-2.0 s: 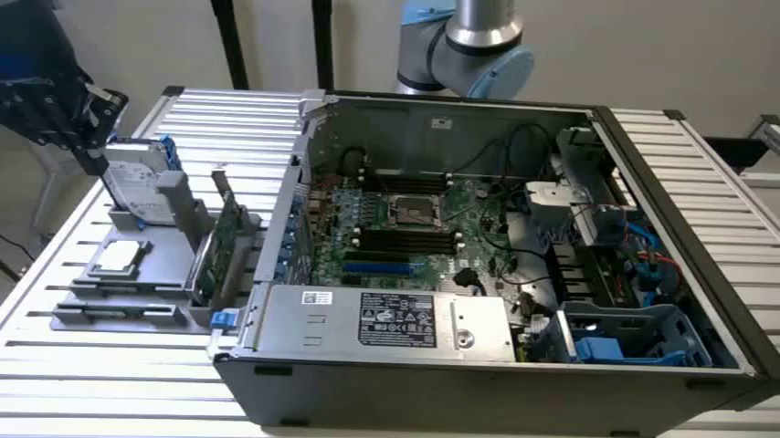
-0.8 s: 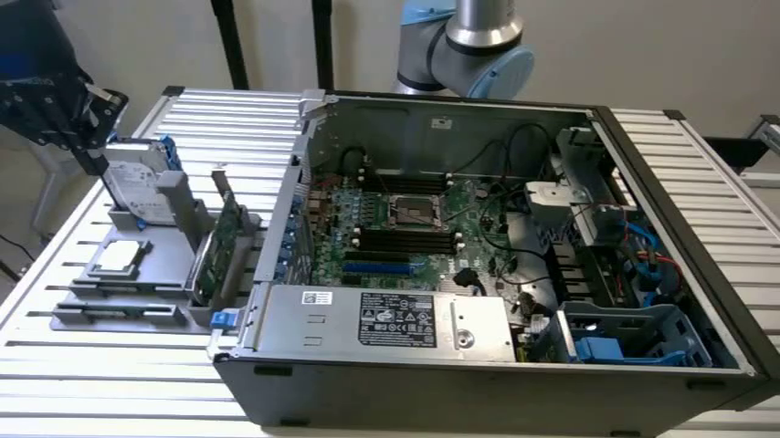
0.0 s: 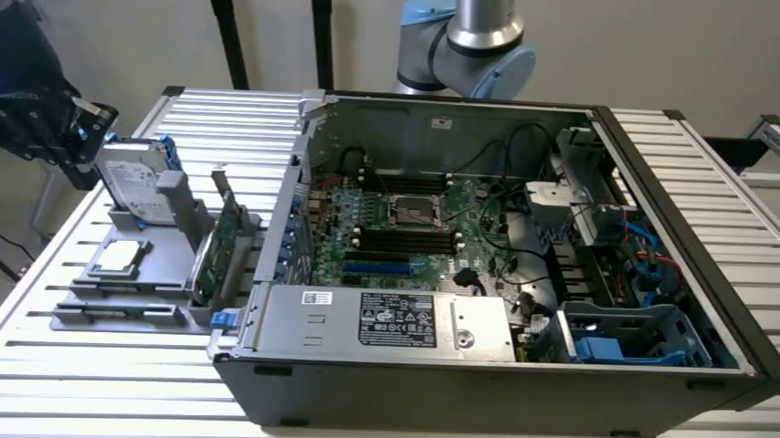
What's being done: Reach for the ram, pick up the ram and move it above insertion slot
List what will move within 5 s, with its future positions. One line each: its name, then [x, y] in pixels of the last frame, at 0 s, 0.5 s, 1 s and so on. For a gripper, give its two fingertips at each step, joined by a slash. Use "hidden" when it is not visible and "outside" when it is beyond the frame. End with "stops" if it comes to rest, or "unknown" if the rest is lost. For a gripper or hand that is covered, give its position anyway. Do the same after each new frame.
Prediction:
gripper: [92, 182]/[92, 182] [83, 199]/[82, 199] [72, 216]/[72, 216] [67, 223]/[66, 223] stops

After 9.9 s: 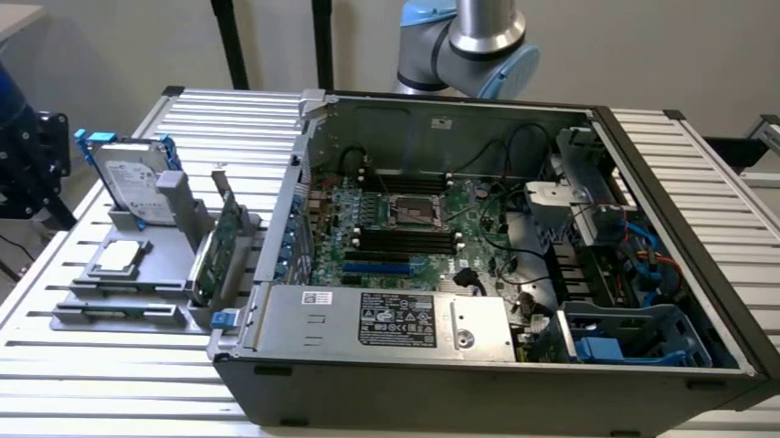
gripper: [65, 226]/[65, 226] [66, 226]/[66, 227] [67, 226]/[66, 227] [72, 217]/[60, 236] [77, 218]/[61, 243] [82, 224]/[66, 249] [86, 230]/[70, 255] [90, 235]/[75, 260] [94, 241]/[79, 266] [98, 246]/[83, 271] [101, 252]/[88, 276]

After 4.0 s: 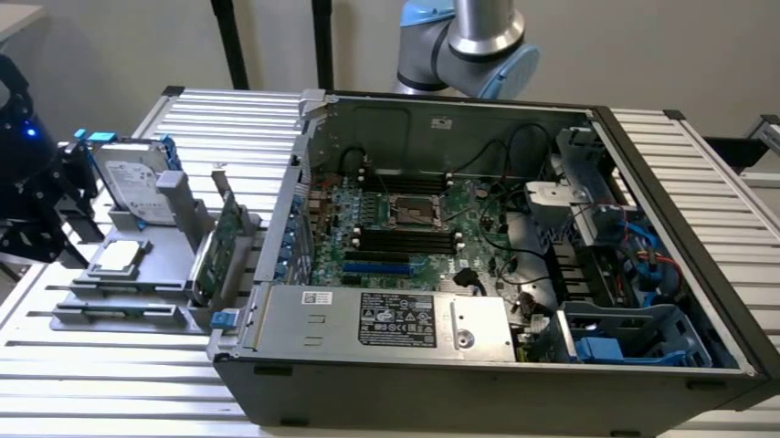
gripper: [94, 241]/[79, 266] [98, 246]/[83, 271] [101, 252]/[88, 276] [105, 257]/[92, 281] [108, 262]/[95, 286] [112, 266]/[99, 291] [115, 272]/[103, 296] [117, 278]/[105, 302] [120, 284]/[108, 308] [122, 290]/[110, 314] [124, 296]/[113, 320]

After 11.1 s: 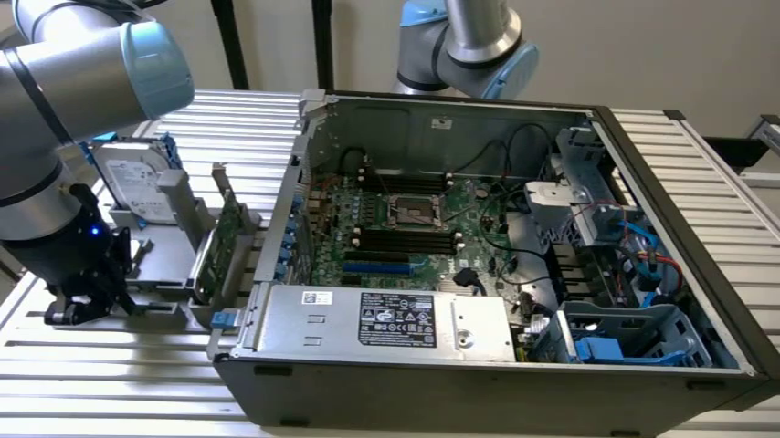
green RAM stick: [118, 311] [116, 309] [110, 302] [104, 293] [97, 284] [97, 273] [106, 261] [115, 246] [124, 232] [133, 217] [142, 202]
gripper: [124, 312]/[123, 314] [123, 310]/[122, 313] [119, 306]/[118, 308] [111, 296]/[110, 299] [103, 285]/[102, 288] [102, 274]/[101, 277] [109, 261]/[108, 264] [118, 247]/[116, 250] [128, 232]/[126, 235] [137, 215]/[136, 218] [148, 199]/[147, 202]

